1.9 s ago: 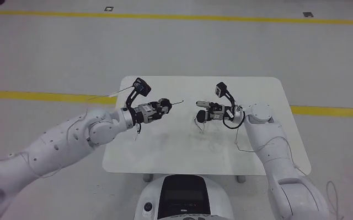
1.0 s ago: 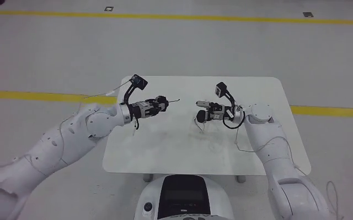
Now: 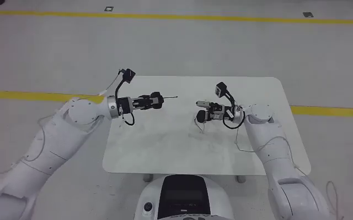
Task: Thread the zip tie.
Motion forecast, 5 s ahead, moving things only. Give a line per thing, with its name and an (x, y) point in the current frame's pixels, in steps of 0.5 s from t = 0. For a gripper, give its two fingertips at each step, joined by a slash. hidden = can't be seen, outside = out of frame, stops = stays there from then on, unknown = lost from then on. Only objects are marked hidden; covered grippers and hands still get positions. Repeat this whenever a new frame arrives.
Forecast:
black zip tie: (165, 98) (165, 110) (168, 116) (168, 114) (168, 111) stops
robot's left gripper: (163, 99)/(163, 99) (164, 110)/(164, 110) (166, 117)/(166, 117) (166, 115)/(166, 115) (165, 113)/(165, 112) stops
robot's right gripper: (198, 102)/(197, 117) (198, 102)/(197, 117) (198, 102)/(197, 117) (197, 102)/(196, 117) (190, 103)/(187, 116) (189, 101)/(185, 114) (188, 98)/(184, 114) (185, 101)/(181, 113) (180, 107)/(180, 108) stops

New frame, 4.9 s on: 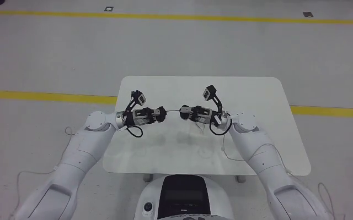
black zip tie: (168, 111) (169, 112) (169, 112) (166, 113) (165, 115) (164, 117) (163, 118) (162, 119) stops
robot's left gripper: (166, 112)/(166, 112) (167, 116)/(164, 108) (165, 121)/(160, 105) (168, 127)/(166, 114) (168, 125)/(165, 112) (169, 126)/(166, 113) (169, 125)/(167, 113) (171, 121)/(171, 116) (171, 119)/(170, 116) (171, 119)/(171, 117) (171, 119)/(171, 119)
robot's right gripper: (179, 109)/(179, 110) (180, 109)/(180, 110) (180, 109)/(180, 109) (177, 111)/(177, 111) (175, 113)/(175, 113) (172, 115)/(172, 116) (173, 115)/(173, 115) (173, 118)/(173, 118) (172, 119)/(172, 119) stops

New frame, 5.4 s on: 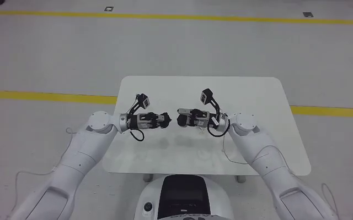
robot's right gripper: (178, 110)/(177, 119) (185, 105)/(182, 122) (185, 105)/(182, 122) (185, 105)/(182, 122) (185, 104)/(183, 120) (184, 111)/(200, 120) (183, 115)/(204, 119) (179, 122)/(204, 120) (181, 127)/(207, 122) (181, 131)/(206, 124) (182, 128)/(207, 120)

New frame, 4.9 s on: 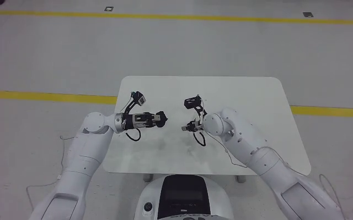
robot's right gripper: (181, 129)/(206, 121) (190, 126)/(202, 122) (193, 124)/(199, 123) (192, 125)/(199, 123) (194, 124)/(198, 123) (197, 123)/(198, 123) (194, 124)/(200, 123) (196, 124)/(200, 123) (198, 124)/(198, 124) (197, 118)/(197, 118) (198, 117)/(198, 117)

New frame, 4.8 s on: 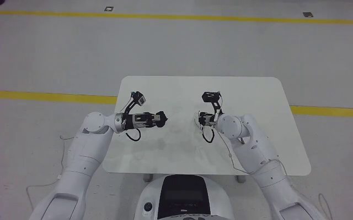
black zip tie: (199, 120) (196, 115) (193, 111) (195, 107) (191, 108) (188, 109) (187, 109) (187, 109) (187, 109) (183, 110) (179, 110)
robot's right gripper: (198, 117)/(198, 117) (197, 116)/(197, 116) (192, 108)/(192, 108) (194, 104)/(195, 104) (190, 106)/(190, 106) (187, 108)/(187, 107) (187, 108)/(187, 107) (187, 108)/(187, 107) (187, 108)/(187, 107) (184, 108)/(184, 107) (178, 109)/(178, 109)

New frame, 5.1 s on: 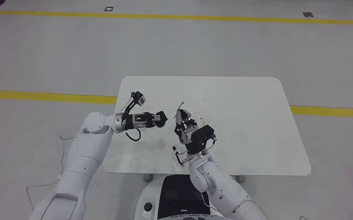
black zip tie: (178, 110) (172, 113) (170, 114) stops
robot's right gripper: (178, 109)/(178, 109) (172, 113)/(172, 112) (170, 113)/(170, 113) (169, 113)/(169, 113) stops

